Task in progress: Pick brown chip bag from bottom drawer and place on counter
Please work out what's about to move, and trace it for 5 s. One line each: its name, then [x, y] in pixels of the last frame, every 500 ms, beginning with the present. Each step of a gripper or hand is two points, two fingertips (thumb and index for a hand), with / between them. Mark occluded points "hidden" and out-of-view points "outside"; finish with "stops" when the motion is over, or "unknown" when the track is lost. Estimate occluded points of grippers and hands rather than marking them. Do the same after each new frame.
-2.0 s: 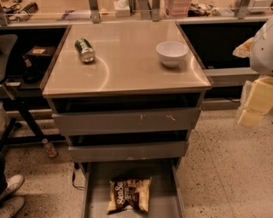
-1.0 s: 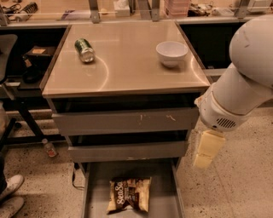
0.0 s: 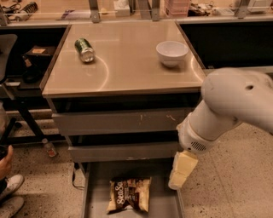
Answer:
robot gripper: [173, 187]/[178, 128] [165, 190]/[172, 138] [156, 193]/[166, 147] [149, 197]/[159, 156] [143, 198]/[152, 162] [140, 199]/[148, 165] [134, 204]/[142, 171] [127, 205]/[136, 174] [124, 206]/[134, 175] [120, 204]/[129, 174] [116, 201]/[126, 174]
human hand: [11, 146]/[2, 152] outside outside [1, 144]/[0, 151] outside outside outside outside outside outside outside

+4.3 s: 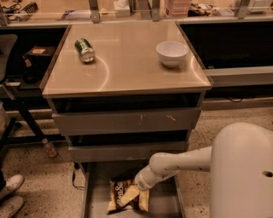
brown chip bag: [129, 195] [129, 195] [129, 195] [130, 195] [130, 195] [131, 194] [131, 194] [130, 195] [127, 198] [125, 201] [126, 202]
robot gripper: [121, 204]/[131, 175] [118, 202]/[127, 174] [116, 204]/[126, 176] [116, 208]/[125, 180] [116, 211]/[125, 182] [117, 213]/[125, 185] [117, 213]/[125, 186] [118, 211]/[124, 189] [120, 207]/[122, 195] [120, 207]/[121, 200] [121, 206]/[122, 200]

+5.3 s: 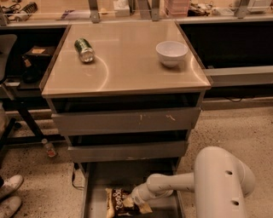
brown chip bag: [127, 203] [131, 204] [133, 202] [134, 199] [135, 196] [134, 193] [131, 189] [130, 181] [129, 173] [130, 163] [130, 153]
robot gripper: [123, 204]/[123, 200] [126, 202]/[126, 198] [128, 200]/[128, 196] [129, 197]/[129, 194] [129, 195]/[130, 191] [128, 191]/[129, 188] [126, 186]/[126, 182] [124, 178]/[125, 174] [122, 169]/[123, 166] [124, 158]/[125, 155] [124, 147]/[124, 144]

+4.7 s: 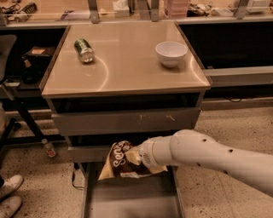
brown chip bag: [130, 160] [129, 150] [129, 140] [128, 128] [128, 110] [126, 100] [121, 87] [115, 75] [107, 63] [112, 58] [117, 52]
robot gripper: [125, 155]/[125, 151] [123, 143]/[124, 140] [121, 132]/[122, 129] [120, 118]/[121, 115] [119, 98]/[120, 95] [117, 86]/[118, 84] [113, 74]/[114, 71] [107, 60]/[108, 58] [98, 46]/[100, 45] [102, 42]/[104, 40] [106, 37]/[108, 35]

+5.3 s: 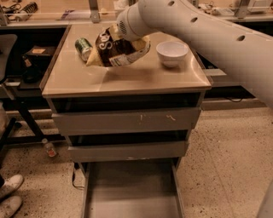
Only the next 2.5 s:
brown chip bag: [121, 48] [130, 46] [130, 46] [130, 47] [131, 55] [133, 63]
robot gripper: [109, 34]/[111, 32] [118, 33]/[120, 31] [118, 33]/[120, 31] [117, 34]/[121, 30] [109, 38]/[122, 26] [102, 41]/[124, 22]

